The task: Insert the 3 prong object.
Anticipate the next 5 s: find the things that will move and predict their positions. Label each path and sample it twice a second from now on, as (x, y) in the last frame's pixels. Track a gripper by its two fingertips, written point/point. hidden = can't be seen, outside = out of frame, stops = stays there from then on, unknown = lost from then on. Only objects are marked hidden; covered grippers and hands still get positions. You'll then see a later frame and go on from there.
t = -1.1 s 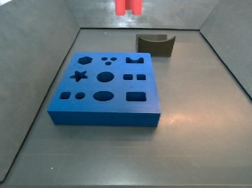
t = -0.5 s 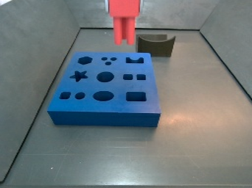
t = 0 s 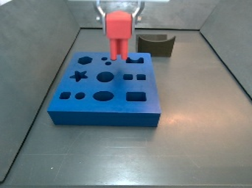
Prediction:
red three-prong peg: (119, 33) (118, 42) (110, 40) (99, 38) (102, 38) (104, 39) (104, 40) (105, 41) (106, 45) (107, 50) (108, 54)
robot gripper: (105, 35)/(133, 35) (105, 43)/(131, 44) (98, 42)/(123, 43) (87, 38)/(111, 42) (92, 38)/(112, 43) (95, 37)/(113, 44) (98, 38)/(112, 46) (100, 38)/(110, 47) (102, 43)/(110, 52) (103, 49)/(110, 59) (104, 54)/(110, 64)

